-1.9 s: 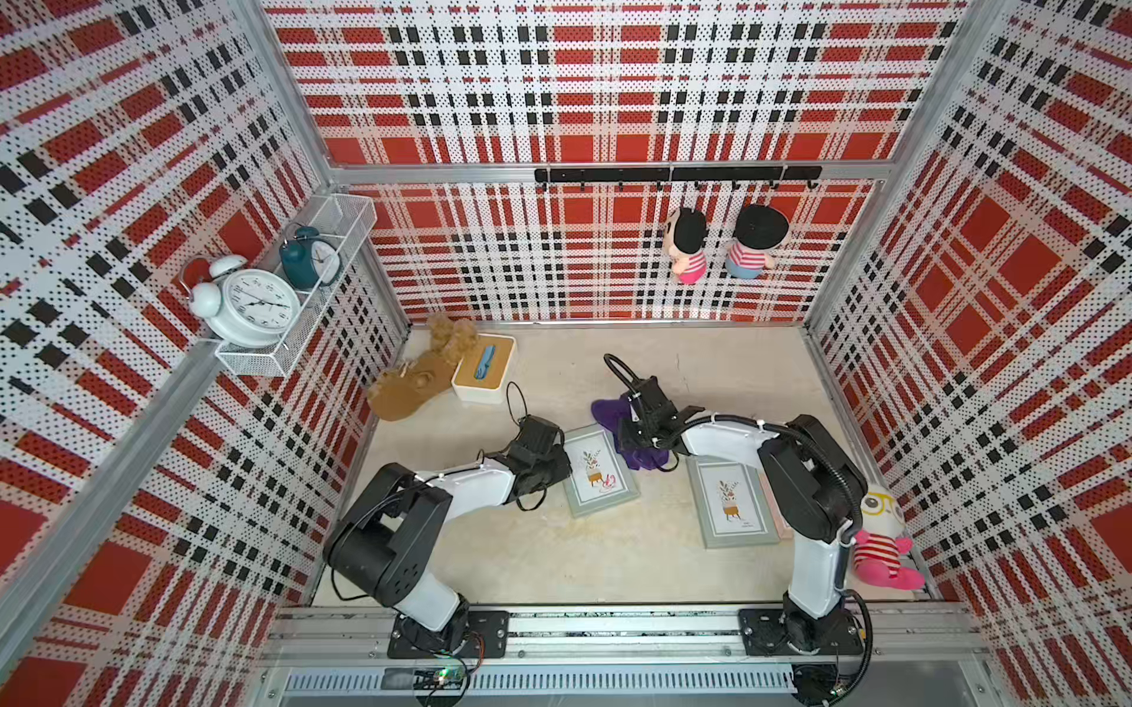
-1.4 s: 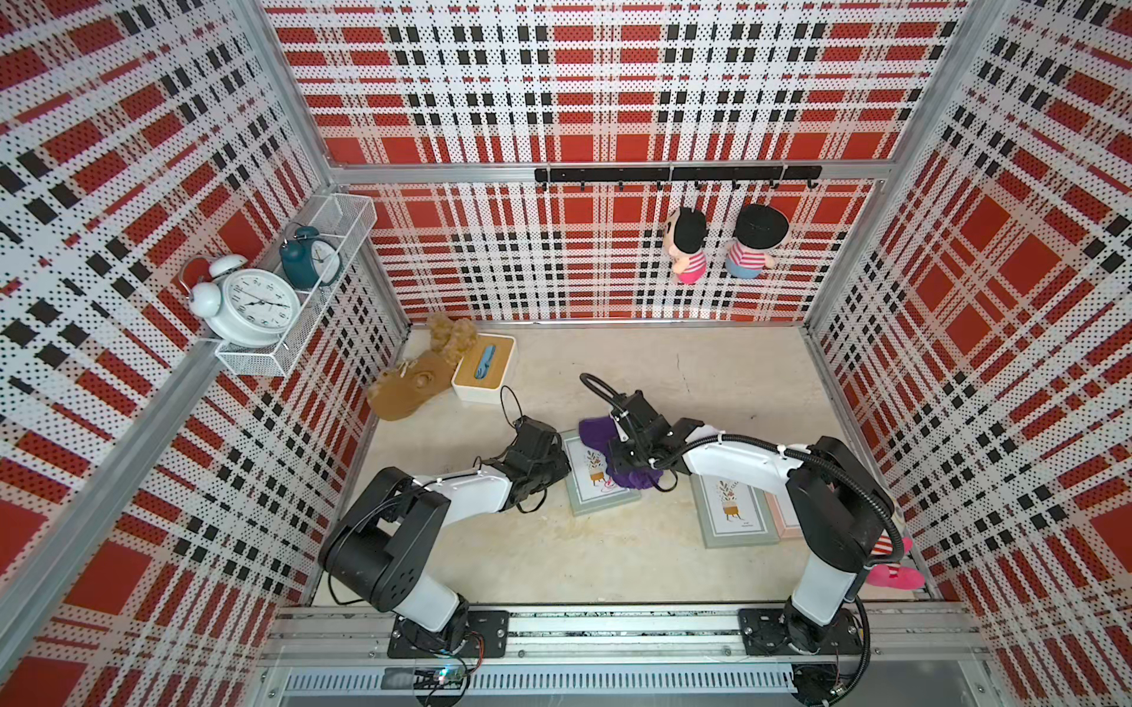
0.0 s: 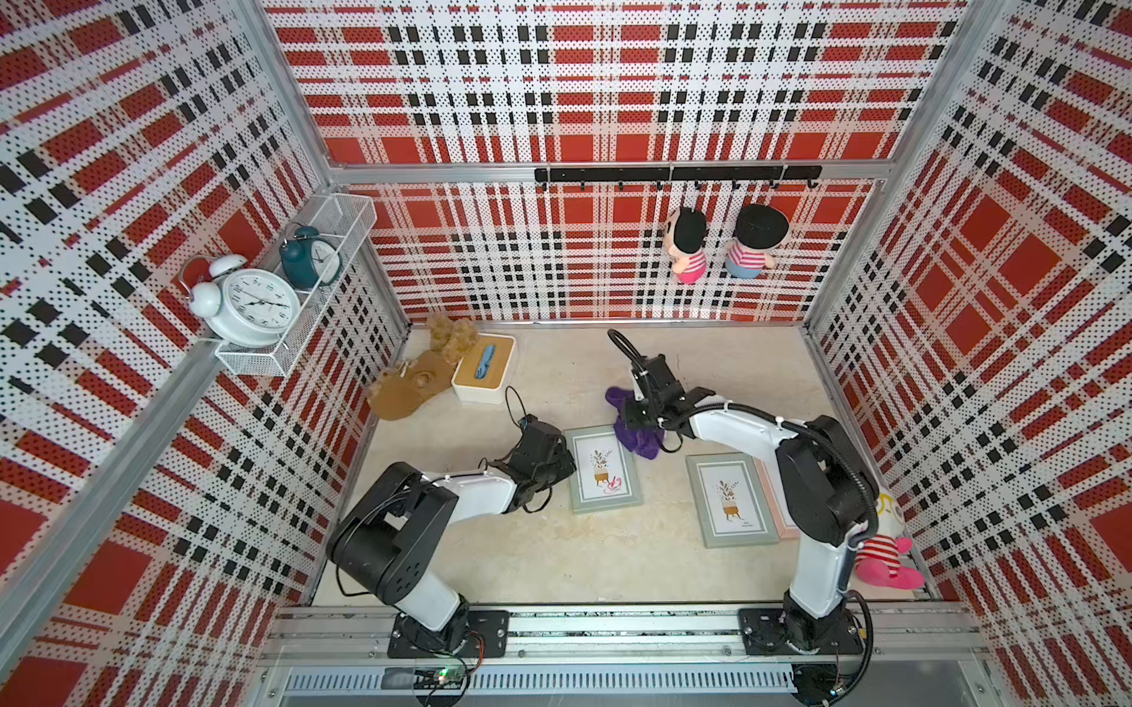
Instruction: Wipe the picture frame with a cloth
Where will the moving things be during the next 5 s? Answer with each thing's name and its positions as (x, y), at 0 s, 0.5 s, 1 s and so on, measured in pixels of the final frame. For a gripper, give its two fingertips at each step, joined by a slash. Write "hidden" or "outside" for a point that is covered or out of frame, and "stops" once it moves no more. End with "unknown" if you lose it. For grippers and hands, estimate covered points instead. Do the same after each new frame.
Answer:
purple cloth: (631, 422) (584, 411) (599, 409) (580, 411) (589, 409) (600, 405) (576, 411) (654, 414) (628, 433) (613, 401) (617, 418)
grey-green picture frame: (603, 468) (603, 468) (603, 468) (603, 468) (603, 468) (603, 468) (603, 468) (605, 469) (600, 467) (588, 450) (584, 445)
robot's right gripper: (622, 414)/(626, 414) (568, 426)/(572, 426) (576, 424)/(580, 424) (595, 418)/(599, 418) (602, 414)/(606, 414) (594, 418)/(598, 418) (573, 425)/(576, 425) (647, 408)/(651, 407) (632, 456)/(636, 456) (602, 411)/(606, 411) (619, 408)/(623, 407)

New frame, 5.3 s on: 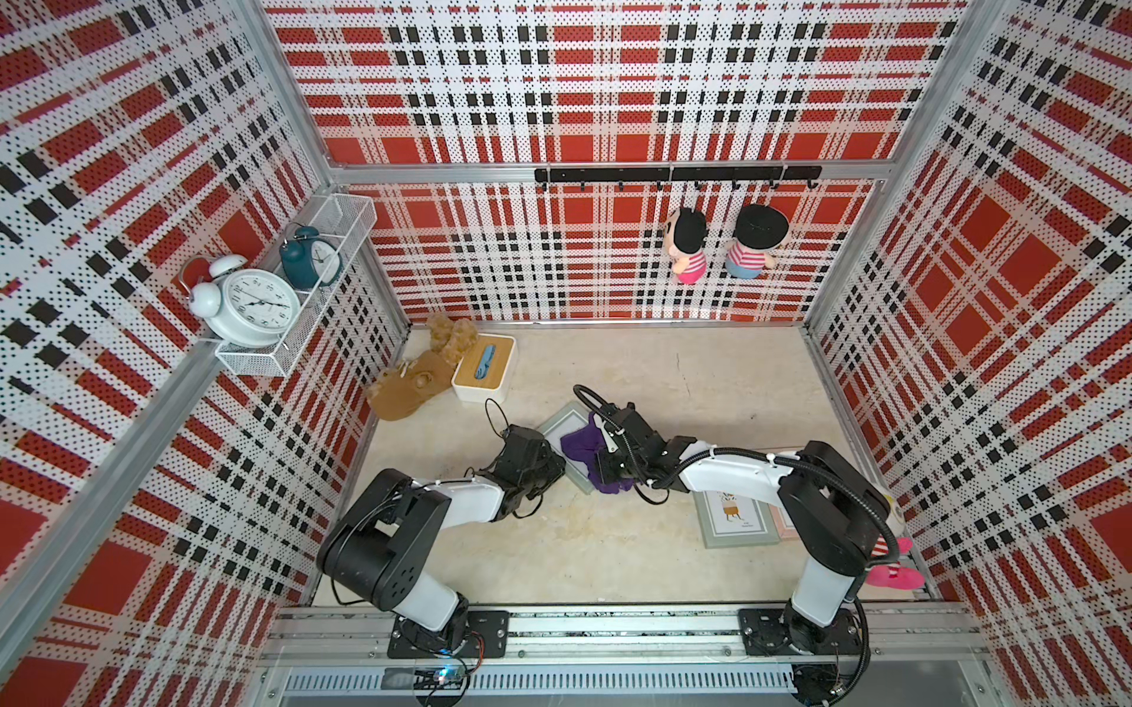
purple cloth: (596, 454) (610, 438) (605, 449) (620, 446) (626, 446) (612, 452) (598, 458) (600, 459) (619, 455) (654, 445) (633, 433)
robot's left gripper: (557, 468)/(565, 461) (558, 466)/(563, 461) (561, 463)/(566, 459) (564, 461)/(568, 458) (565, 460)/(569, 457) (567, 459)/(571, 456) (567, 459)/(572, 456) (567, 460)/(572, 456) (568, 460)/(572, 456) (569, 457)/(575, 453) (549, 423)/(574, 408)
robot's right gripper: (593, 464)/(597, 463) (609, 450)/(613, 450) (610, 466)/(614, 465) (586, 485)/(590, 483) (597, 478)/(601, 476) (615, 470)/(619, 469) (631, 463)/(635, 462) (608, 476)/(612, 475) (599, 478)/(603, 477) (654, 450)/(658, 451) (633, 424)/(636, 424)

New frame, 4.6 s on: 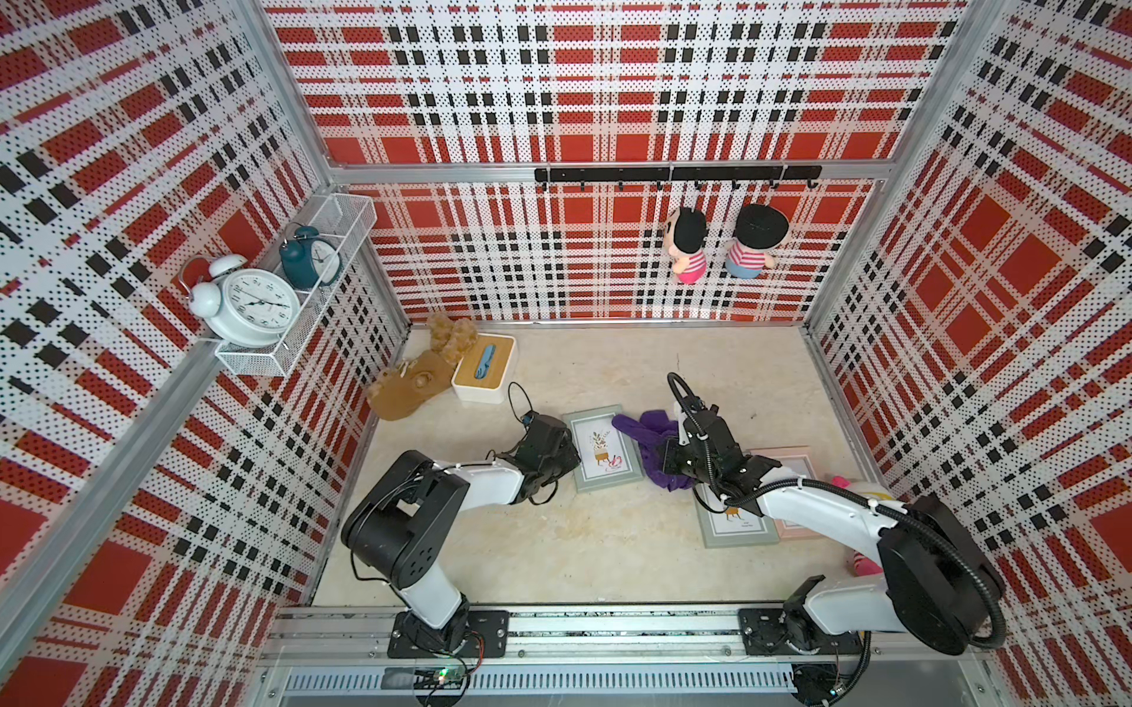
purple cloth: (654, 445) (628, 430) (579, 411) (566, 417) (547, 418) (497, 426) (543, 467) (560, 455) (556, 450) (561, 459) (561, 458)
robot's left gripper: (569, 457)/(577, 451) (536, 414)/(563, 396) (533, 410)/(548, 378) (552, 412)/(561, 380) (545, 397)/(546, 393) (482, 399)/(487, 396) (536, 435)/(542, 434) (559, 430)/(565, 429) (571, 426)/(577, 425) (585, 460)/(591, 458) (572, 420)/(577, 418)
robot's right gripper: (655, 446)/(659, 446) (621, 417)/(624, 417) (570, 390)/(572, 389) (538, 409)/(540, 408) (553, 422)/(566, 409) (616, 399)/(637, 400) (630, 425)/(639, 426) (627, 430)/(633, 431) stops

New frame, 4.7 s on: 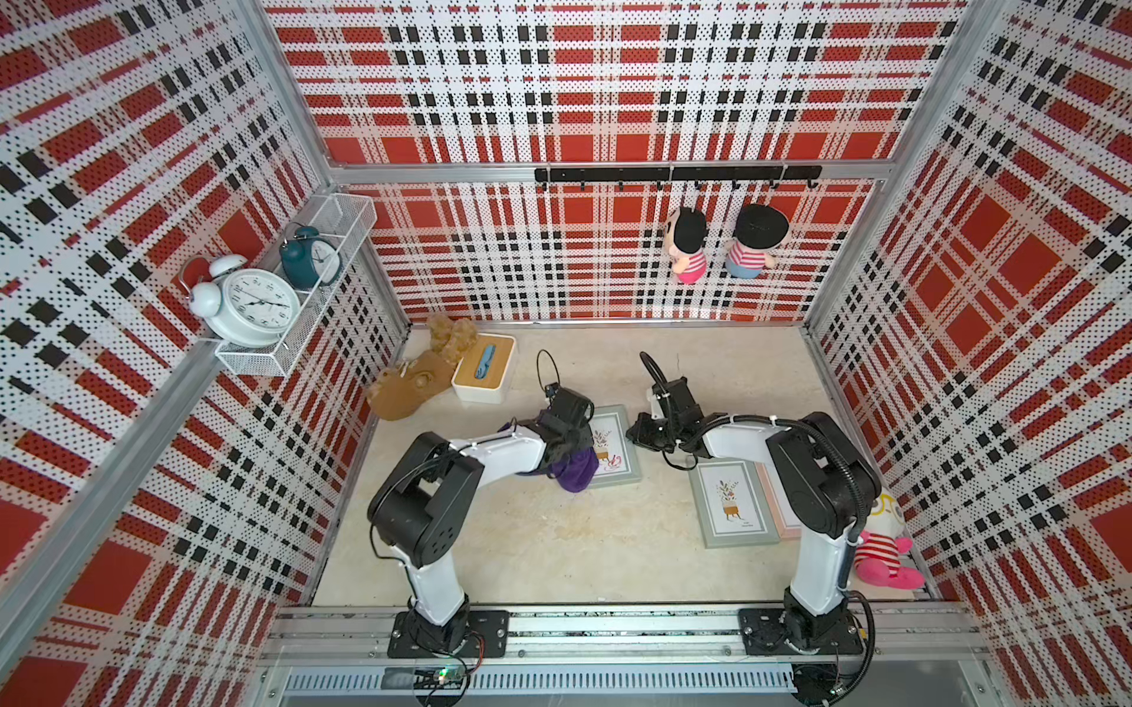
purple cloth: (562, 460) (561, 456) (559, 453) (558, 452) (560, 458) (562, 464) (553, 462) (542, 458) (531, 454) (573, 414) (612, 376)
robot's left gripper: (575, 434)/(580, 432) (577, 446)/(582, 445) (575, 417)/(580, 415) (577, 456)/(583, 455) (575, 403)/(580, 402) (576, 453)/(582, 453) (572, 410)/(578, 409) (570, 472)/(576, 472) (524, 418)/(530, 416) (564, 365)/(570, 363) (610, 354)/(614, 351)
robot's right gripper: (629, 434)/(633, 435) (628, 434)/(632, 436) (629, 434)/(633, 435) (628, 434)/(632, 435) (628, 434)/(632, 435) (628, 434)/(632, 435) (629, 434)/(632, 435) (628, 433)/(631, 434) (623, 426)/(641, 430) (624, 383)/(645, 391) (624, 381)/(625, 388)

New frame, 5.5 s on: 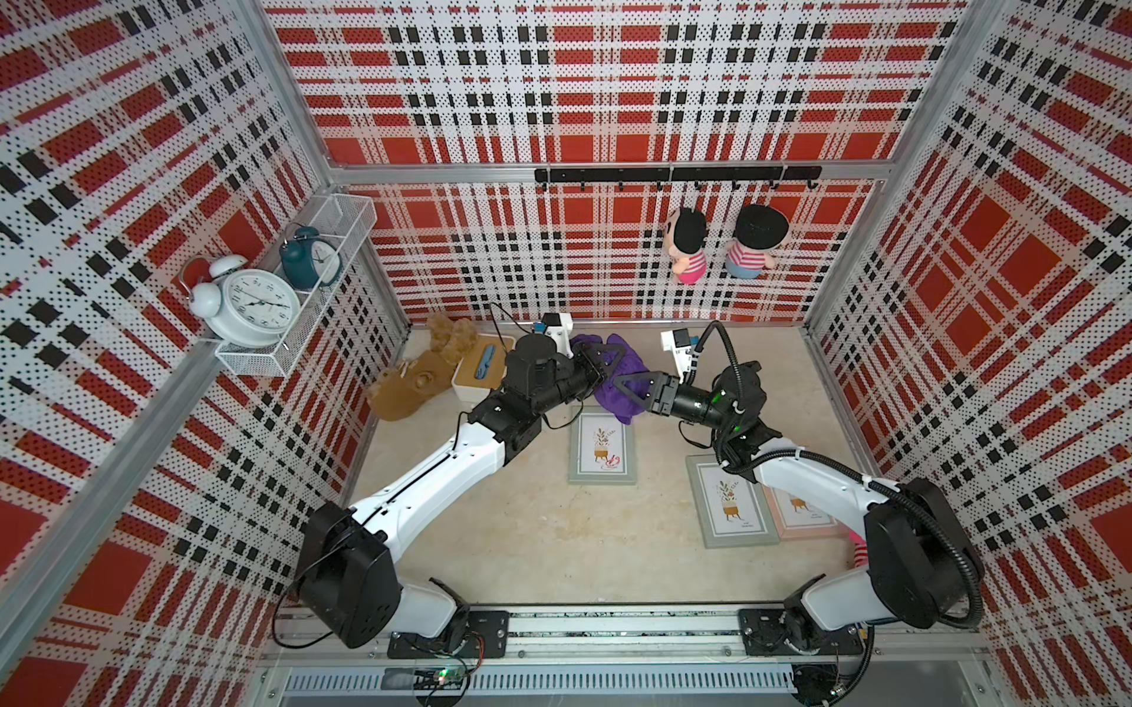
purple cloth: (615, 376) (619, 407) (639, 418) (637, 440) (632, 442) (635, 430) (639, 432) (640, 428) (634, 421) (646, 431) (646, 427)
robot's left gripper: (623, 353)/(626, 349) (580, 387)/(599, 365) (543, 433)/(562, 416) (564, 478)/(576, 471) (566, 478)/(574, 474) (569, 475)/(574, 471) stops
robot's right gripper: (614, 379)/(615, 380) (642, 379)/(643, 380) (655, 382)/(657, 382) (612, 460)/(614, 459) (606, 458)/(607, 457) (601, 450)/(603, 449) (605, 454)/(607, 453) (613, 449)/(615, 449) (608, 437)/(610, 436) (620, 447)/(622, 446) (622, 434)/(623, 433)

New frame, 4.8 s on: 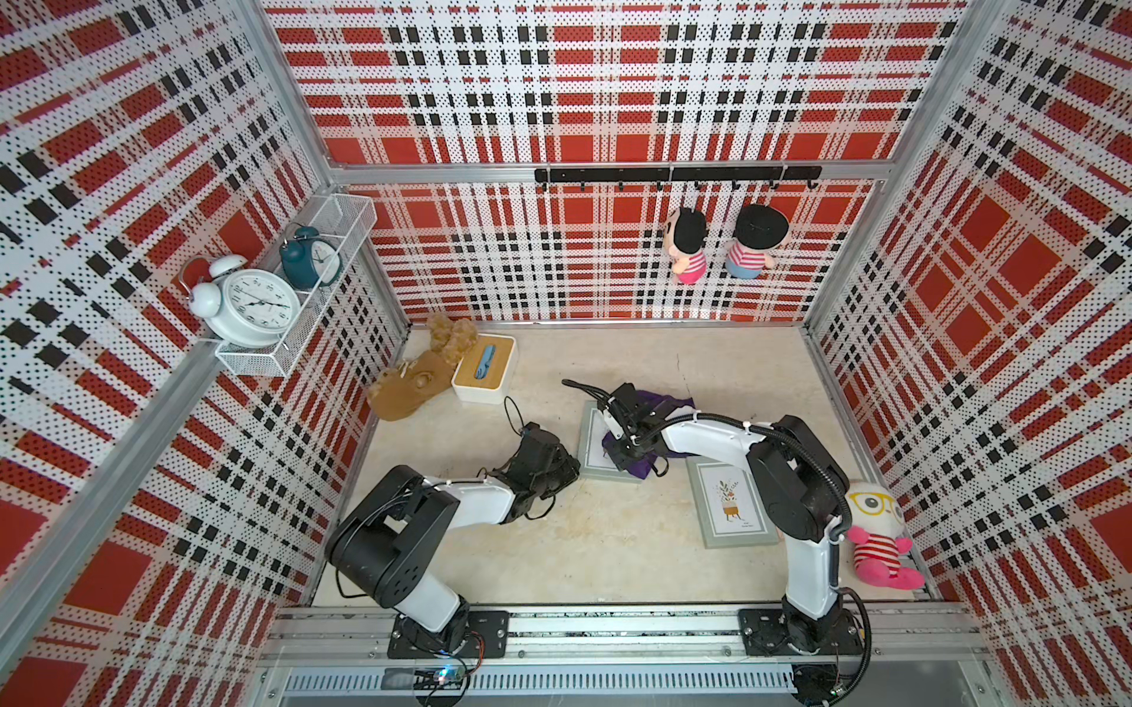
purple cloth: (644, 433) (651, 415) (652, 433) (665, 437) (670, 430) (669, 415) (673, 427) (664, 438) (663, 435) (647, 423) (638, 421)
robot's left gripper: (573, 469)/(578, 466) (572, 469)/(581, 464) (575, 449)/(592, 441) (583, 453)/(591, 450) (591, 452)/(595, 449) stops
robot's right gripper: (621, 452)/(622, 451) (626, 429)/(628, 428) (629, 459)/(630, 459) (628, 444)/(630, 443) (636, 454)/(638, 454) (627, 409)/(629, 409) (645, 412)/(647, 411) (629, 445)/(631, 444) (624, 442)/(625, 441) (600, 443)/(602, 443) (594, 422)/(595, 422)

